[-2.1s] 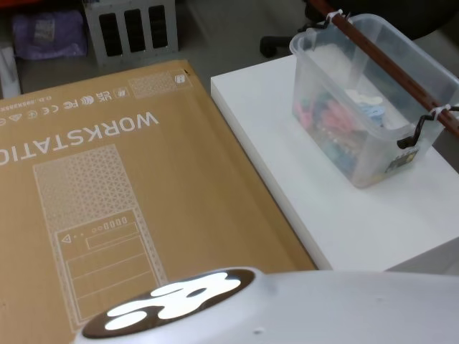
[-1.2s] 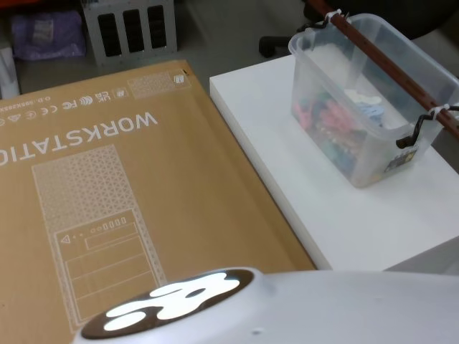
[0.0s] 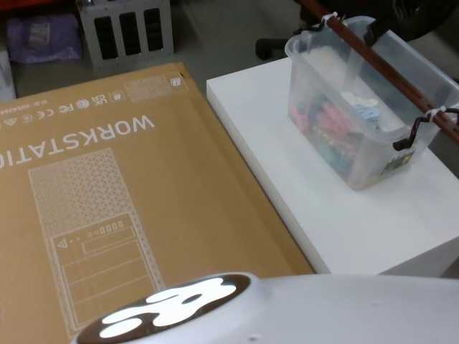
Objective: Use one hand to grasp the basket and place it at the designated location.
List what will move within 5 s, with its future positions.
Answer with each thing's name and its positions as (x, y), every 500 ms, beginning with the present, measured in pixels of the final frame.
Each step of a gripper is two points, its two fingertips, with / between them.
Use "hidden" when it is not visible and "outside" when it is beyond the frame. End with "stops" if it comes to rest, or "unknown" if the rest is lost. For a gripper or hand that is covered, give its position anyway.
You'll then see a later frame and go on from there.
clear plastic basket with wooden handle: (369, 100) (369, 100) (369, 100) (370, 99) (374, 98) (377, 91) (379, 71) (376, 46) (363, 36) (334, 38) (295, 55)
robot's right gripper: (394, 62)/(374, 19) (390, 83)/(368, 43) (387, 92)/(363, 54) (383, 89)/(367, 63) (382, 78)/(377, 68) (386, 72)/(381, 62) (389, 55)/(384, 45) (387, 20)/(382, 8) (373, 6)/outside outside (308, 7)/outside

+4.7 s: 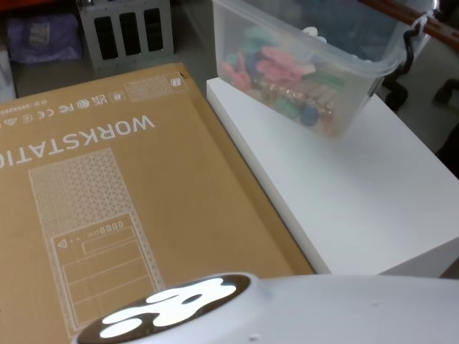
clear plastic basket with wooden handle: (320, 41) (279, 64) (251, 81) (217, 104) (190, 134) (166, 160) (152, 179) (143, 197) (141, 215) (140, 224) (142, 222)
robot's right gripper: outside (295, 17)/(283, 6) (264, 43)/(251, 33) (227, 75)/(212, 69) (200, 110)/(185, 107) (177, 136)/(163, 135) (160, 157)/(147, 156) (154, 179)/(140, 179) (154, 198)/(141, 198) (155, 205)/(142, 205) (155, 197)/(142, 196)

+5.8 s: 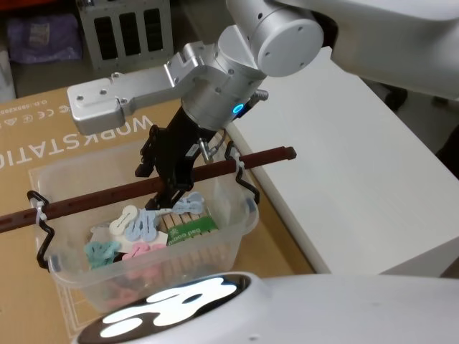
clear plastic basket with wooden handle: (146, 219) (146, 219) (146, 219) (146, 219) (146, 219) (146, 219) (146, 219) (146, 219) (146, 219) (146, 215) (144, 205)
robot's right gripper: (163, 193)/(133, 192) (172, 178)/(119, 171) (172, 153)/(117, 140) (174, 140)/(119, 124) (174, 148)/(119, 134) (176, 168)/(122, 159) (182, 184)/(129, 181) (187, 193)/(135, 192) (185, 196)/(141, 196) (172, 193)/(154, 193) (169, 190)/(156, 190)

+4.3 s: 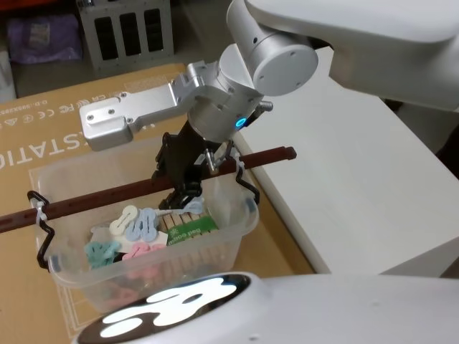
clear plastic basket with wooden handle: (146, 219) (145, 209) (144, 198) (149, 171) (166, 119) (182, 66) (219, 33) (271, 15) (320, 13) (353, 24) (364, 49)
robot's right gripper: (177, 195)/(149, 195) (170, 191)/(157, 190) (166, 182)/(154, 181) (163, 156)/(150, 153) (172, 101)/(159, 94) (197, 39)/(185, 28) outside outside outside outside (368, 19)/(364, 7)

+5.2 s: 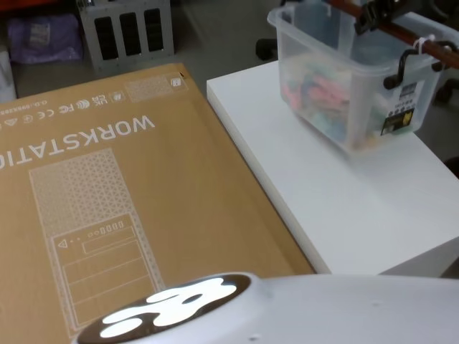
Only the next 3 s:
clear plastic basket with wooden handle: (364, 62) (355, 86) (351, 92) stops
robot's right gripper: (365, 35)/(360, 23) (360, 66)/(355, 56) (359, 79)/(354, 69) (363, 86)/(352, 63) (375, 73)/(357, 29) (387, 44)/outside (391, 32)/outside

